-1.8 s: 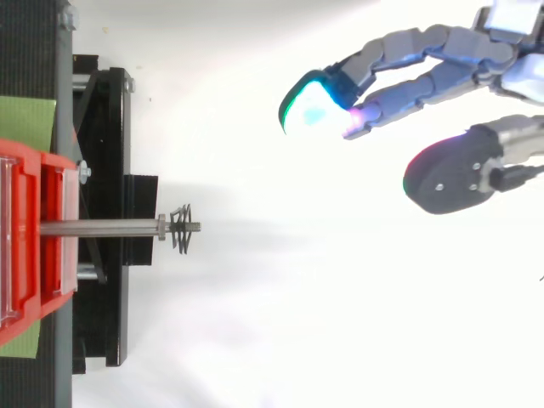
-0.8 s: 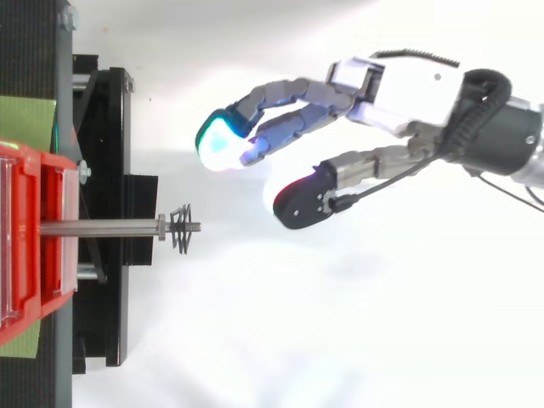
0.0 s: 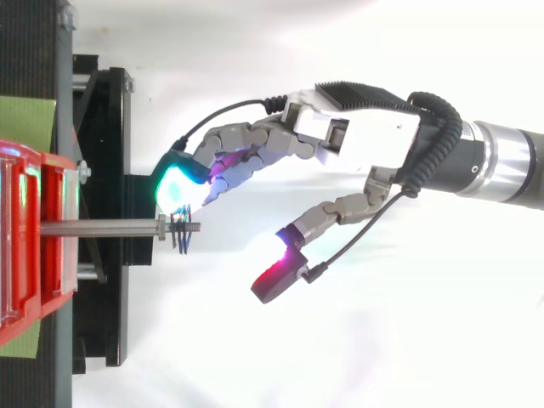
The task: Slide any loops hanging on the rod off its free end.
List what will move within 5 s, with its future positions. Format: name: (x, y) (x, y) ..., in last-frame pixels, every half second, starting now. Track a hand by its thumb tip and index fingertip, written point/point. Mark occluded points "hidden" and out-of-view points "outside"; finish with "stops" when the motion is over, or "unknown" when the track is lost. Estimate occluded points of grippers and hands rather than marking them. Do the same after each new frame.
grey robot hand: (241, 283)/(167, 214) (218, 282)/(147, 221) (214, 285)/(149, 228) (201, 289)/(135, 234) (193, 284)/(136, 235) (189, 278)/(139, 234) (185, 286)/(136, 240) (182, 281)/(156, 264) (190, 288)/(154, 256) (190, 283)/(157, 252) (187, 274)/(162, 250)

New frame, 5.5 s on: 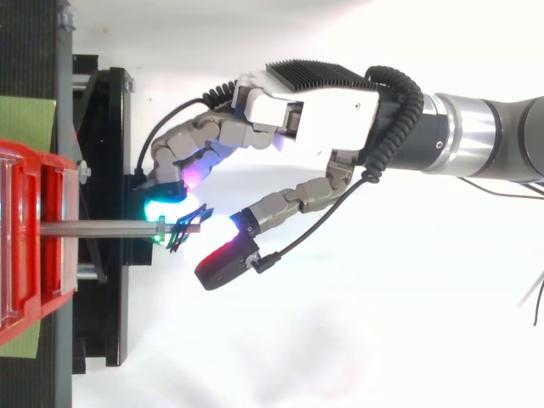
black rectangular loop: (186, 226) (187, 226) (189, 227) (200, 227) (220, 206) (242, 170) (258, 142) (269, 130) (280, 119) (282, 112) (280, 109)
black rectangular loop: (190, 229) (191, 229) (193, 231) (205, 232) (225, 211) (248, 176) (264, 151) (270, 142) (276, 133) (283, 130) (289, 131)
black rectangular loop: (193, 230) (194, 229) (195, 232) (207, 233) (227, 212) (250, 178) (266, 154) (272, 144) (278, 135) (285, 132) (291, 132)
grey robot hand: (184, 265)/(167, 247) (185, 263)/(167, 246) (190, 266)/(171, 250) (203, 268)/(183, 251) (223, 249)/(204, 227) (244, 216)/(226, 192) (258, 189)/(242, 169) (269, 179)/(251, 156) (279, 170)/(259, 144) (280, 161)/(263, 141) (276, 154)/(263, 145)

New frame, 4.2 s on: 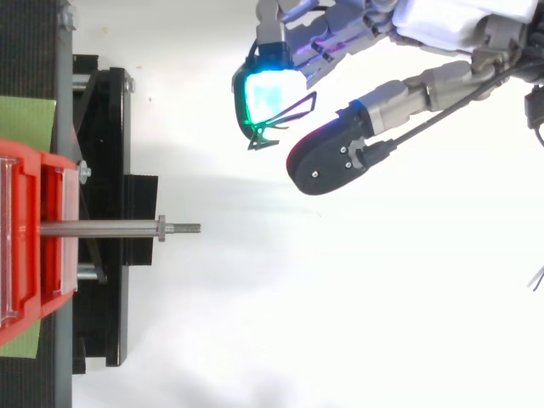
black rectangular loop: (284, 114) (281, 111) (279, 108) (276, 133) (277, 130) (274, 121) (273, 120) (273, 118) (273, 117) (278, 107) (278, 99)
black rectangular loop: (279, 129) (285, 130) (292, 131) (292, 127) (292, 122) (291, 117) (292, 115) (294, 112) (296, 110) (300, 106) (298, 102)
black rectangular loop: (280, 132) (287, 132) (294, 133) (294, 128) (294, 123) (293, 118) (295, 116) (296, 114) (298, 111) (301, 108) (300, 103)
grey robot hand: (283, 166)/(263, 139) (278, 159)/(263, 143) (274, 151)/(264, 146) (275, 150)/(264, 147) (271, 146)/(266, 148) (272, 123)/(264, 142) (272, 129)/(265, 143) (271, 135)/(266, 143) (271, 140)/(267, 144) (278, 153)/(265, 129) (278, 150)/(262, 122)

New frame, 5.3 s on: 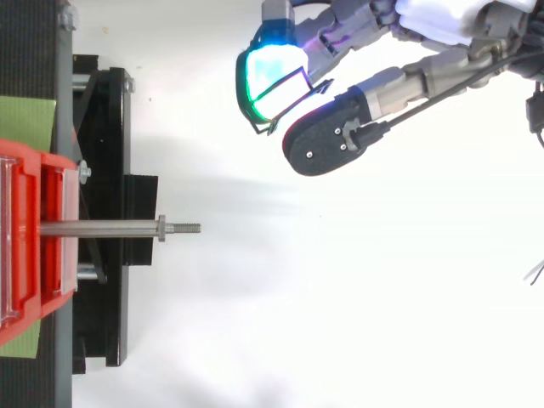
black rectangular loop: (299, 104) (299, 109) (294, 99) (295, 101) (290, 86) (292, 87) (293, 90) (294, 85) (298, 89) (302, 100) (296, 105)
black rectangular loop: (301, 105) (301, 110) (296, 101) (297, 103) (291, 86) (293, 88) (295, 90) (295, 86) (300, 90) (303, 101) (298, 106)
grey robot hand: (277, 149)/(262, 121) (275, 141)/(261, 123) (270, 123)/(260, 123) (270, 128)/(259, 125) (266, 95)/(260, 122) (265, 106)/(259, 123) (265, 110)/(258, 123) (265, 99)/(259, 122) (269, 118)/(261, 122) (274, 144)/(260, 122) (275, 149)/(259, 122)

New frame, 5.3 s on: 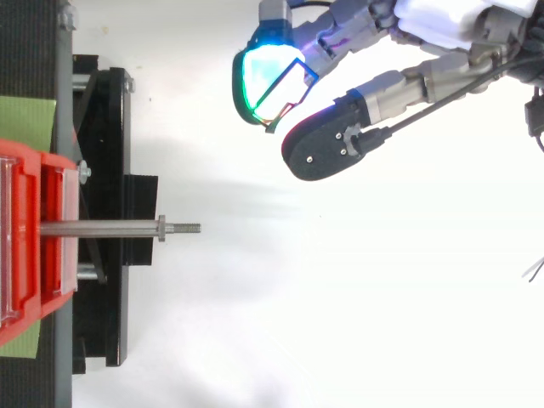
black rectangular loop: (286, 94) (285, 94) (285, 94) (286, 94) (287, 95) (288, 96) (297, 106) (306, 116) (312, 127) (313, 139) (313, 139)
black rectangular loop: (290, 104) (291, 101) (292, 99) (294, 121) (297, 160) (300, 199) stops
black rectangular loop: (292, 105) (293, 103) (294, 101) (301, 128) (312, 174) (323, 219) stops
grey robot hand: (277, 153)/(259, 122) (275, 142)/(259, 121) (273, 131)/(259, 121) (271, 122)/(259, 121) (269, 113)/(260, 121) (268, 105)/(261, 122) (277, 115)/(269, 130) (285, 125)/(278, 139) (291, 139)/(285, 150) (291, 156)/(288, 162) (291, 156)/(289, 162)

